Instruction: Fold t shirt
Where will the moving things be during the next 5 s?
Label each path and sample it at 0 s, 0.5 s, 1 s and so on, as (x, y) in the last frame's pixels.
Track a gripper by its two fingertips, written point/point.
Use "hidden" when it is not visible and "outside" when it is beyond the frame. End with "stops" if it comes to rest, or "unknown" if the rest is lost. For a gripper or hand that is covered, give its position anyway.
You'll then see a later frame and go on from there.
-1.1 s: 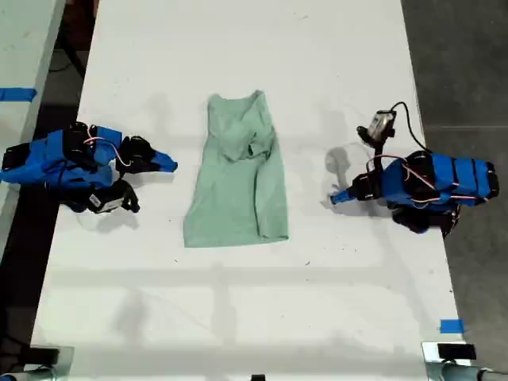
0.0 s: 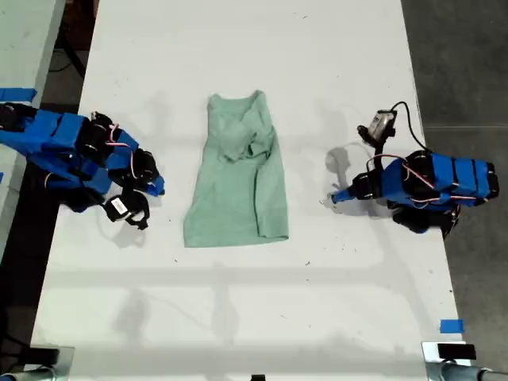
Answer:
robot's left gripper: (159, 192)/(160, 192) (175, 214)/(193, 214) (183, 208)/(202, 212) (186, 208)/(191, 209) (187, 208)/(187, 208) (200, 208)/(200, 208) (222, 206)/(223, 206) (236, 208)/(243, 204) (230, 205)/(242, 201) (174, 178)/(175, 177) (174, 180)/(176, 179)

